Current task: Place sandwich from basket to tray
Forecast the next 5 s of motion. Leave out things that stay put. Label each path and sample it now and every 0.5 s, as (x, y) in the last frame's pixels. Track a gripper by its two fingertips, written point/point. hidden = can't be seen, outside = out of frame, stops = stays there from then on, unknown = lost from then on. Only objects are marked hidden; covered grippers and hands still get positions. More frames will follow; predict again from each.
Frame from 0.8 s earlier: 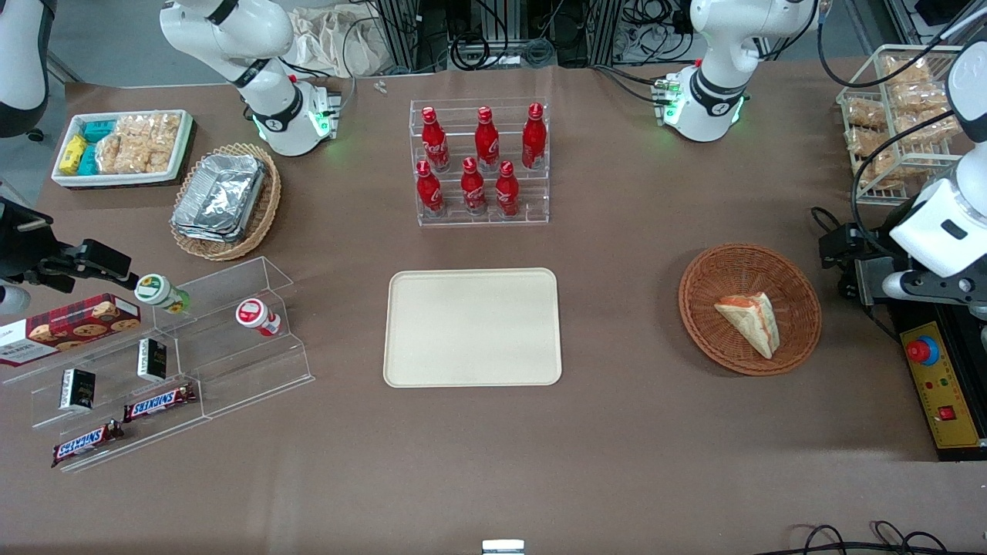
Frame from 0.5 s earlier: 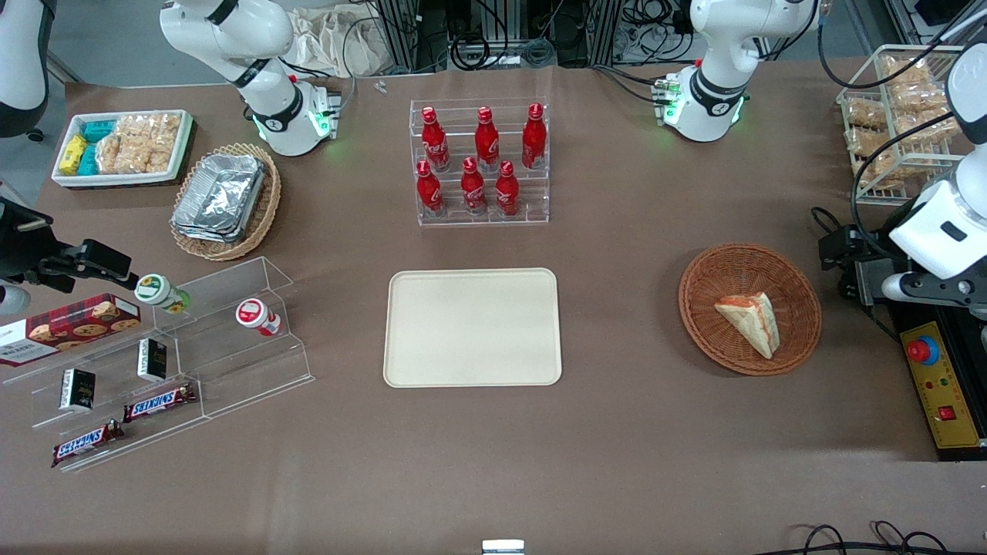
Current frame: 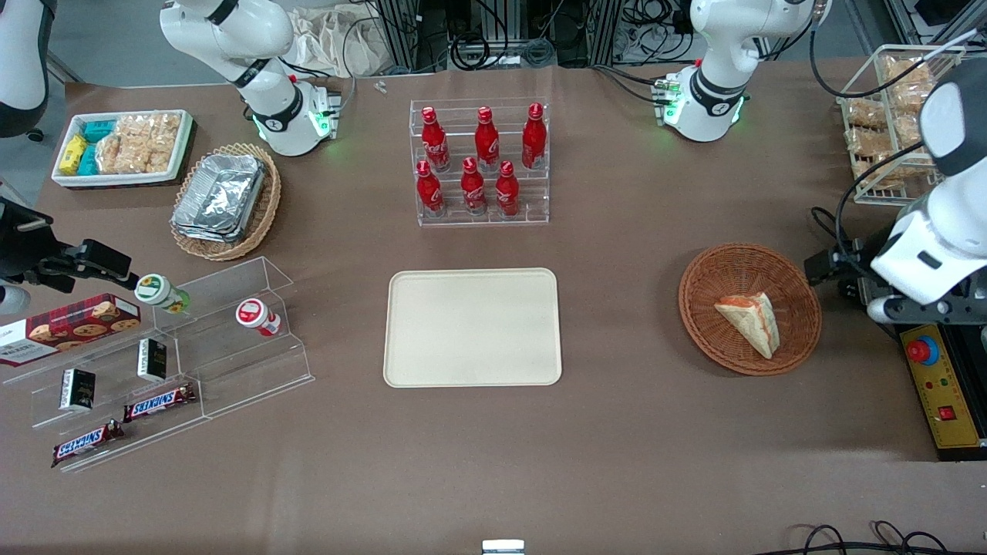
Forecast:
gripper: (808, 283)/(869, 283) (769, 324)/(807, 299) (749, 340)/(779, 309) (738, 340)/(766, 309) (735, 338)/(763, 308) (760, 323)/(795, 294) (789, 271)/(843, 260) (800, 277)/(852, 267) (772, 325)/(801, 291) (748, 334)/(771, 301) (741, 329)/(762, 299)

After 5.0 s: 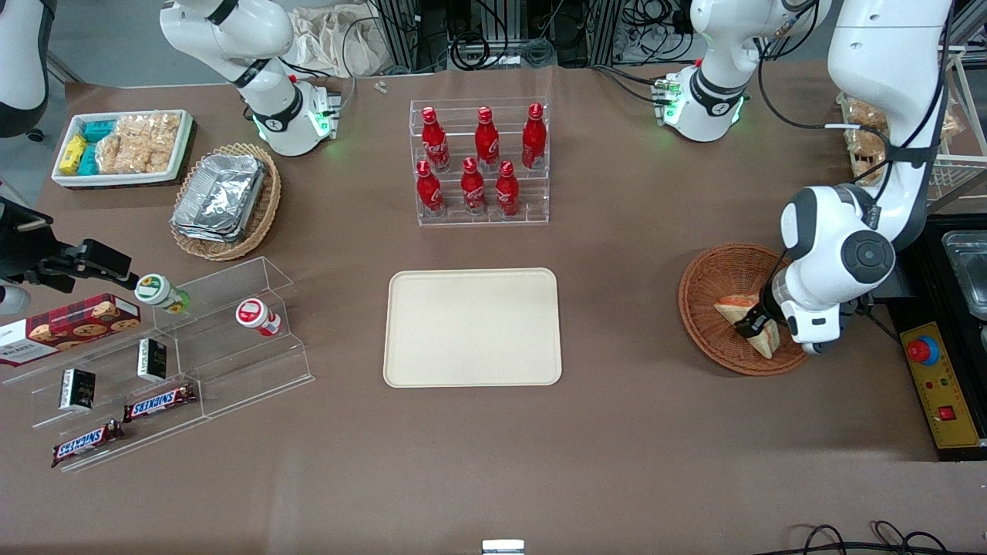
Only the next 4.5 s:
triangular sandwich: (751, 321) (747, 312) (743, 303) (657, 298) (557, 299) (533, 319) (536, 327) stops
gripper: (741, 329)/(762, 300) (746, 327)/(754, 316) (741, 300)/(748, 293) (645, 268)/(655, 264) (541, 276)/(551, 275) (526, 305)/(534, 305) (532, 314)/(542, 314) (516, 326)/(555, 322) (561, 362)/(608, 347) (640, 354)/(690, 335)

